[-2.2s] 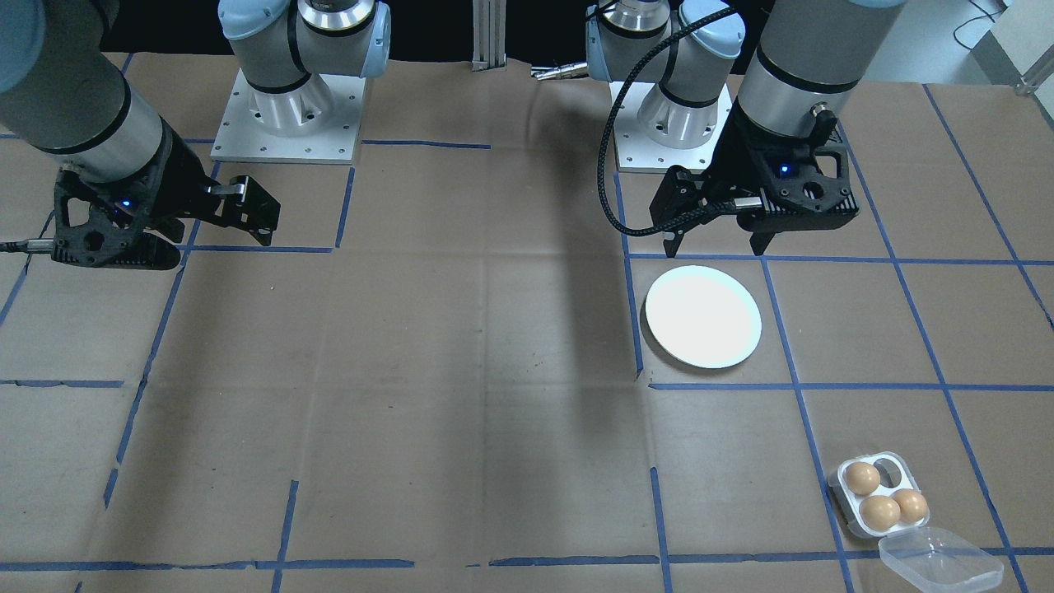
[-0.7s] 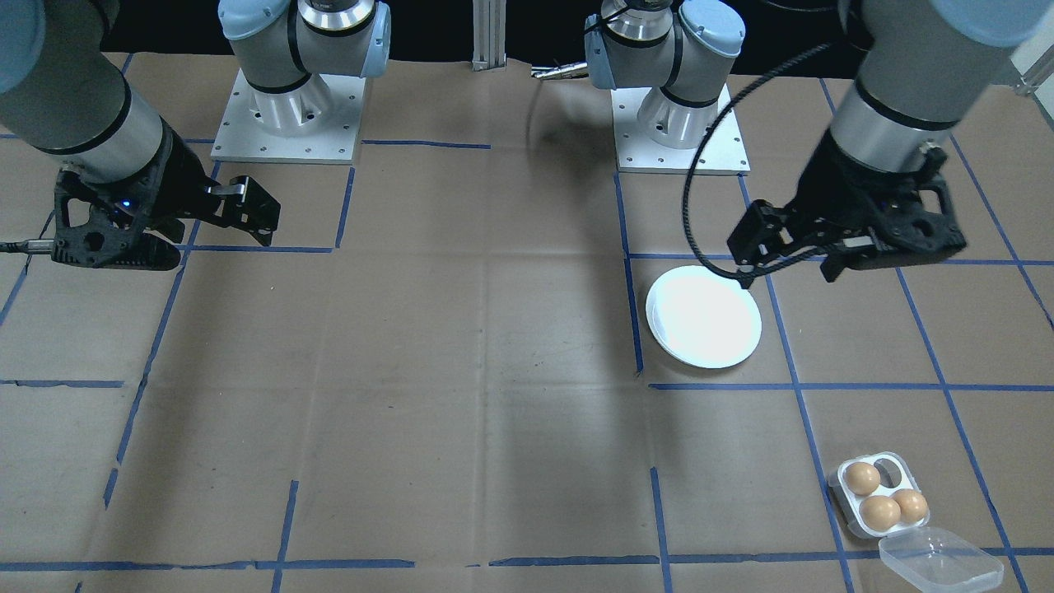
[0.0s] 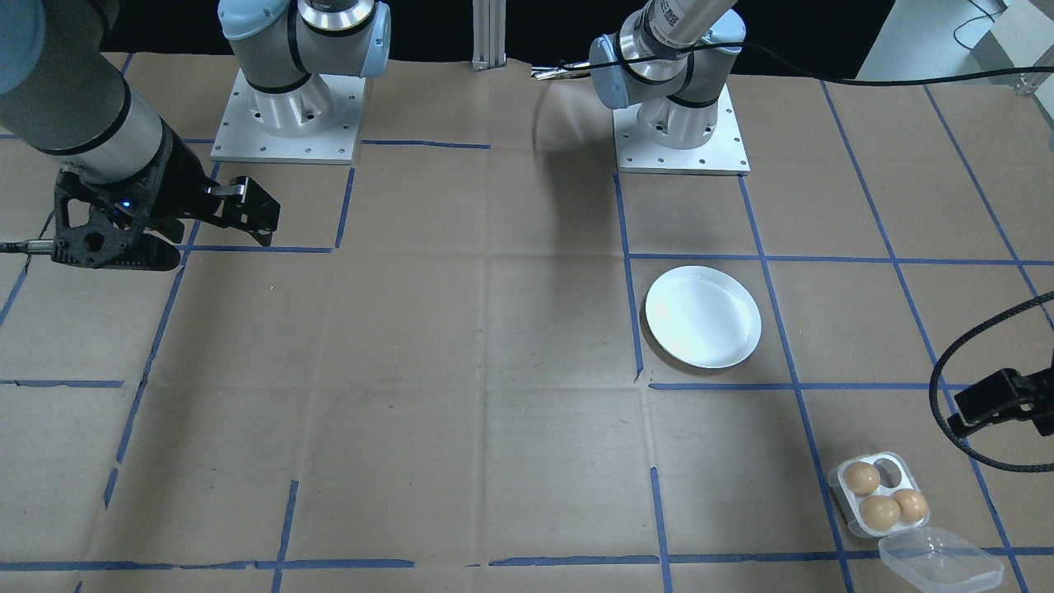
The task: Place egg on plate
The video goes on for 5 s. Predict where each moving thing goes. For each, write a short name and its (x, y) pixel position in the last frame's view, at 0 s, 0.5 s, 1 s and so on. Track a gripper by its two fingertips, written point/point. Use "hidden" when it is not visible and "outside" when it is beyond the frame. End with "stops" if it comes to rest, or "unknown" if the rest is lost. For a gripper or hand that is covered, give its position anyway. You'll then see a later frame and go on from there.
brown egg: (863, 478) (863, 478) (863, 478) (863, 478) (863, 479) (863, 481) (865, 482) (870, 470) (878, 431) (838, 388) (772, 343)
right black gripper: (959, 432)/(1044, 432) (919, 445)/(990, 447) (880, 458)/(935, 462) (849, 468)/(892, 475) (847, 470)/(889, 476) (845, 472)/(887, 477) (848, 474)/(886, 479) (854, 463)/(888, 468) (860, 423)/(896, 428) (820, 380)/(856, 385) (755, 336)/(789, 341)

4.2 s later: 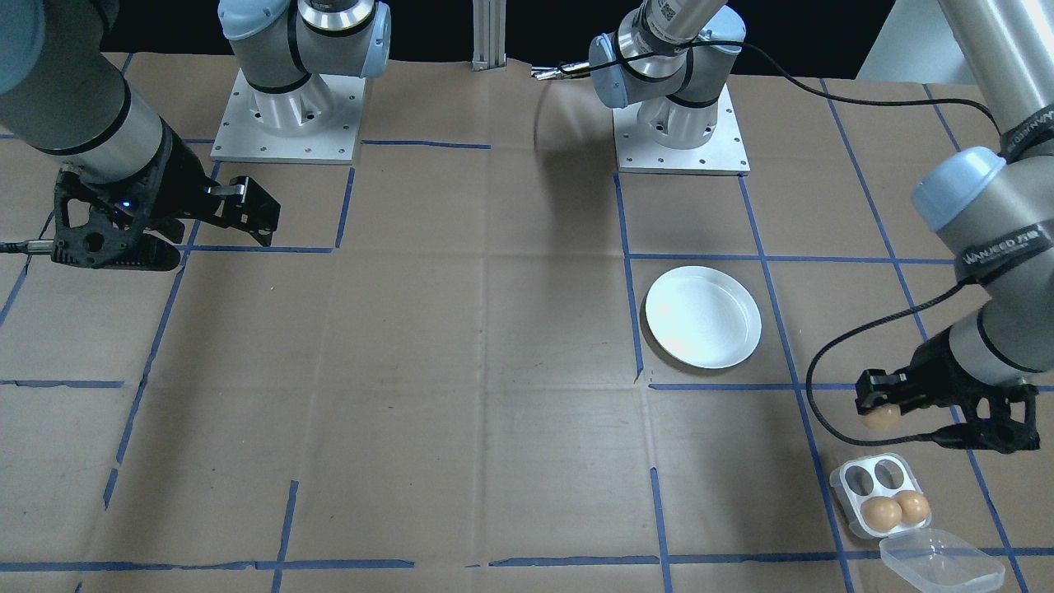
brown egg: (881, 417) (815, 372) (748, 327) (712, 313) (707, 329) (702, 346) stops
right black gripper: (863, 409)/(899, 413) (797, 364)/(832, 369) (732, 320)/(765, 325) (720, 306)/(753, 309) (763, 322)/(798, 320) (806, 338)/(843, 331) (846, 364)/(887, 377) (885, 394)/(930, 438) (914, 425)/(963, 492) (907, 458)/(950, 517) (897, 472)/(934, 520)

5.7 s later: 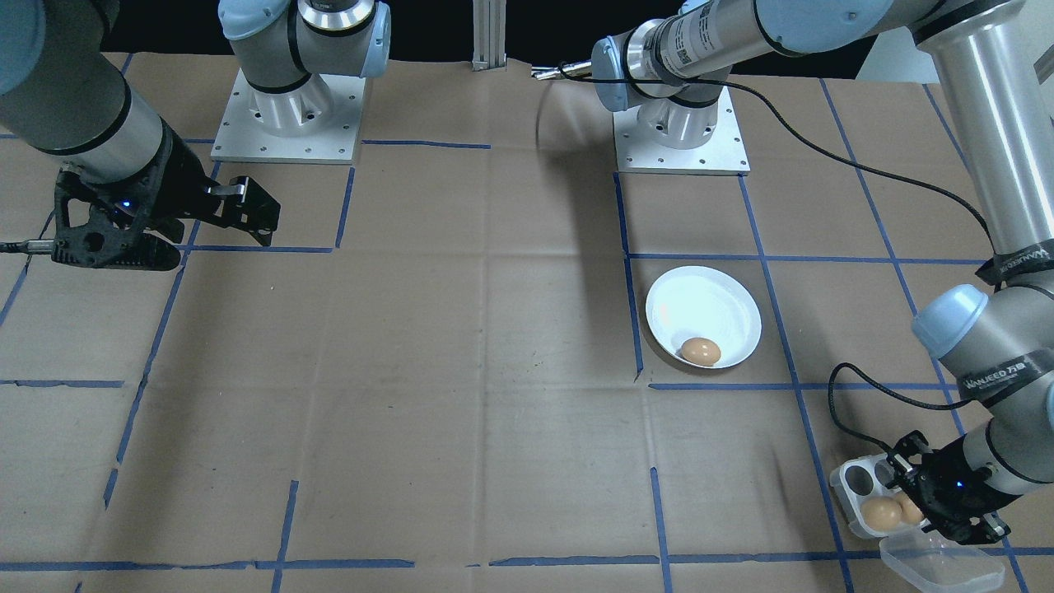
brown egg: (909, 504) (924, 501) (911, 474) (840, 397) (770, 320) (749, 322) (739, 340) stops
right black gripper: (896, 484)/(926, 517) (912, 481)/(940, 515) (899, 456)/(927, 487) (827, 385)/(857, 405) (755, 314)/(787, 323) (728, 308)/(766, 316) (710, 315)/(756, 327) (752, 332)/(794, 330) (811, 387)/(847, 380) (880, 481)/(910, 483) (871, 510)/(905, 514)

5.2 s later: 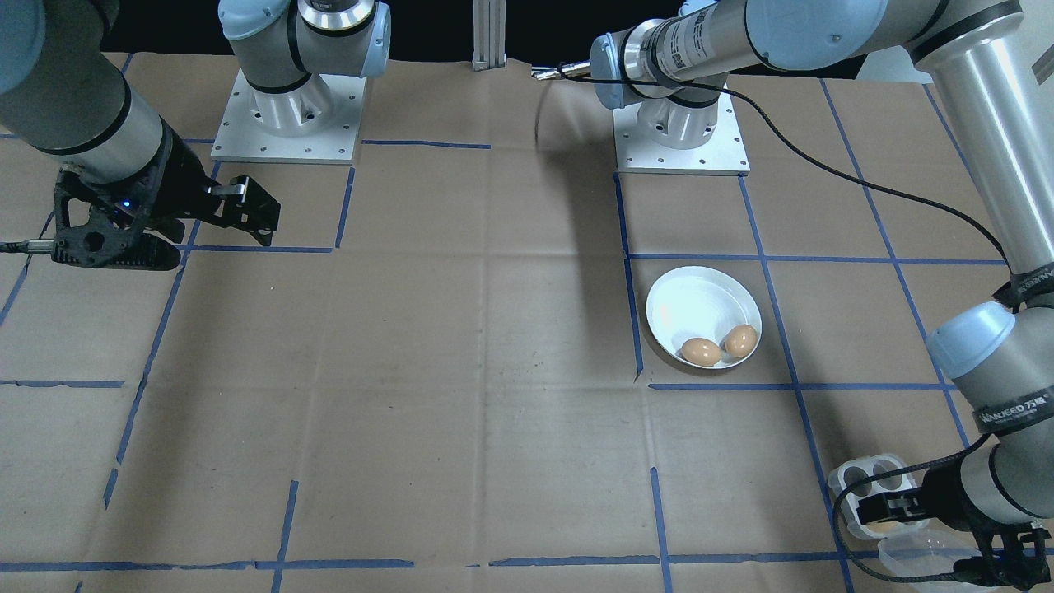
brown egg: (879, 512) hidden hidden hidden hidden (739, 310) (715, 307) (711, 311) (717, 316) stops
right black gripper: (863, 514)/(899, 519) (869, 508)/(905, 511) (875, 502)/(910, 504) (881, 496)/(915, 496) (805, 405)/(840, 405) (724, 308)/(759, 309) (696, 302)/(737, 305) (701, 296)/(751, 298) (706, 280)/(768, 279) (687, 252)/(763, 249) (674, 231)/(759, 227)

